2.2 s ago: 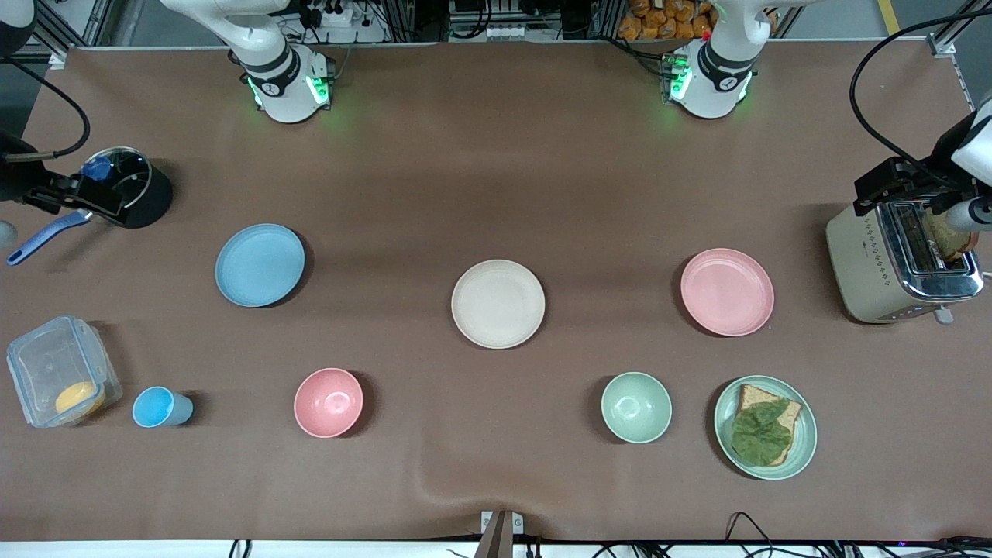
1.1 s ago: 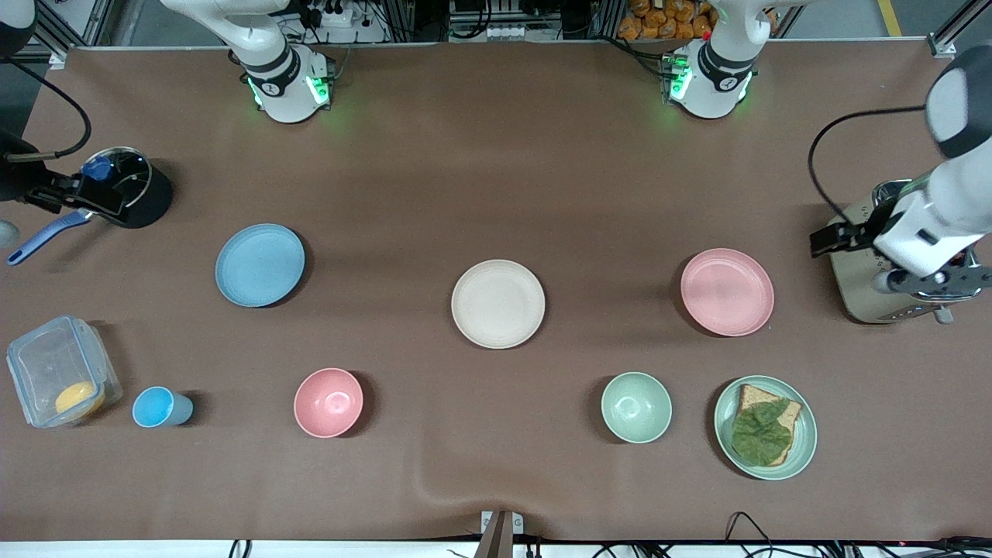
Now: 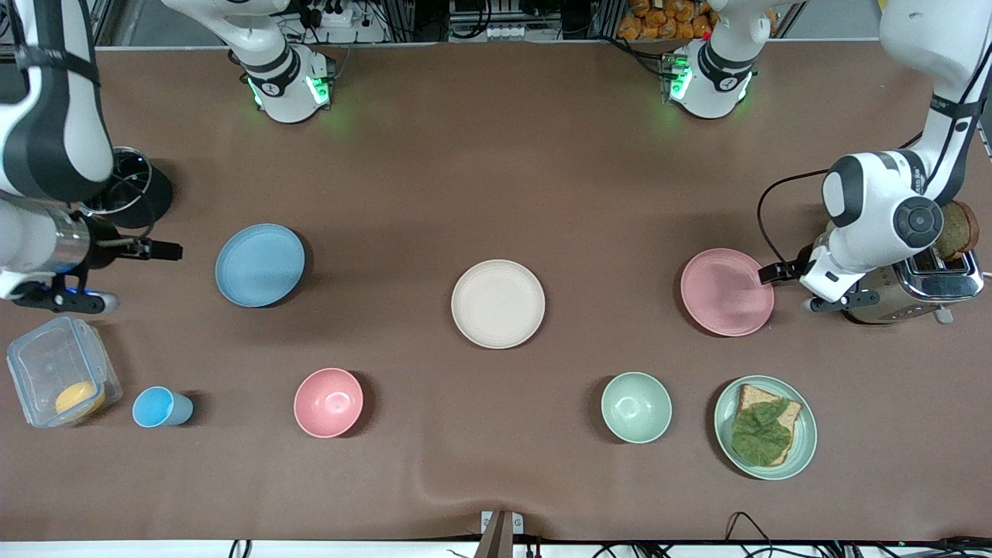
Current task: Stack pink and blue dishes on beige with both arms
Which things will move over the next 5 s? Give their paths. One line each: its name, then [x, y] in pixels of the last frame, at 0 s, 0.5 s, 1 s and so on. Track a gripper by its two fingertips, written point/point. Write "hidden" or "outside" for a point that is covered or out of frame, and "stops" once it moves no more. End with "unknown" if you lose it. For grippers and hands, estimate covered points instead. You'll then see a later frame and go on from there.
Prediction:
pink plate: [727, 291] [728, 291] [734, 288] [733, 285] [723, 282] [708, 278] [629, 265] [554, 267] [508, 287] [507, 291] [505, 295]
robot's left gripper: [764, 281]/[804, 275] [761, 281]/[793, 275] [767, 281]/[782, 278] [775, 281]/[778, 280] [772, 278]/[774, 278] [761, 269]/[763, 268] [686, 254]/[688, 254] [583, 249]/[586, 249] [549, 272]/[551, 271] [547, 273]/[549, 272] [543, 277]/[545, 276]
robot's right gripper: [128, 247]/[178, 252] [154, 268]/[197, 266] [176, 280]/[215, 273] [194, 282]/[230, 274] [212, 279]/[228, 275] [221, 275]/[224, 275] [212, 275]/[214, 274] stops

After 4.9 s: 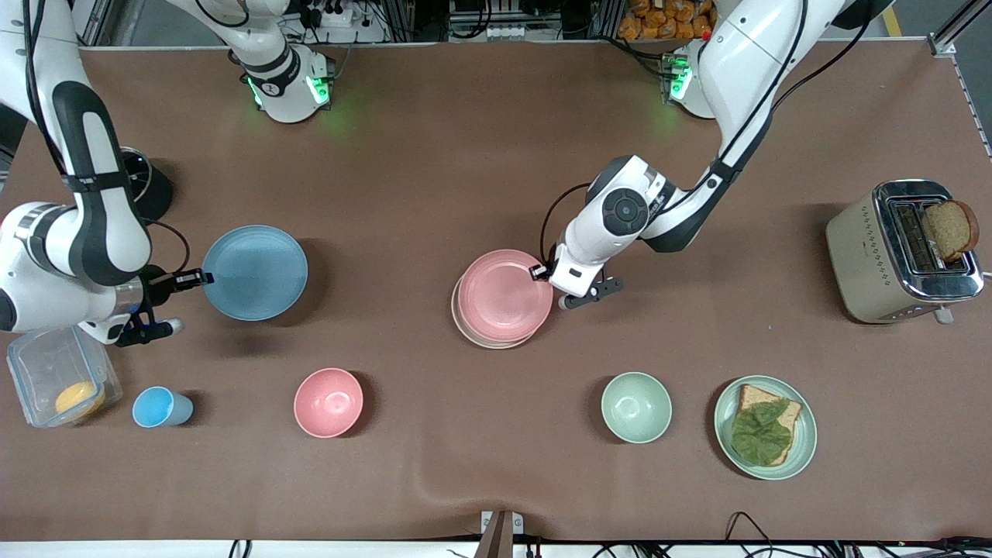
blue plate: [254, 273] [305, 274] [355, 275] [409, 278] [469, 285] [491, 289] [498, 299] stops
robot's left gripper: [544, 277]/[546, 276] [537, 283]/[546, 280] [593, 300]/[635, 286] [717, 308]/[767, 294] [791, 284]/[848, 273] [792, 274]/[851, 264] [816, 257]/[879, 246] [823, 249]/[889, 238] [826, 247]/[892, 236] [840, 246]/[903, 236] [839, 235]/[903, 225]
robot's right gripper: [208, 278]/[210, 277] [220, 279]/[221, 279] [284, 276]/[286, 276] [364, 281]/[366, 281] [426, 284]/[428, 284] [448, 285]/[450, 285] [444, 290]/[459, 289] [395, 312]/[430, 312] [283, 312]/[320, 312] [177, 297]/[224, 297] [94, 234]/[150, 236]

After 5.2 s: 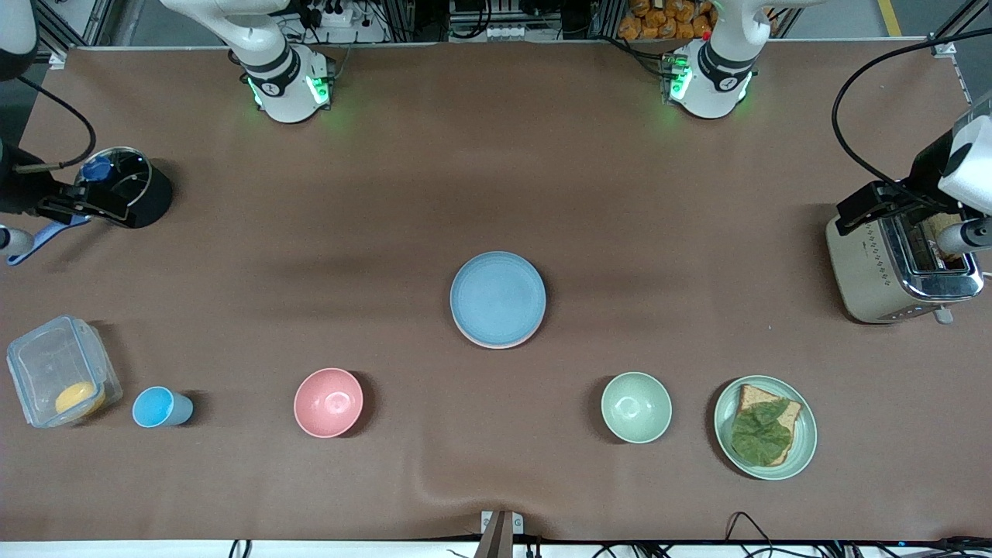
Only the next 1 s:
robot's left gripper: [842, 230]/[906, 219] [842, 223]/[907, 213] [821, 220]/[887, 214]

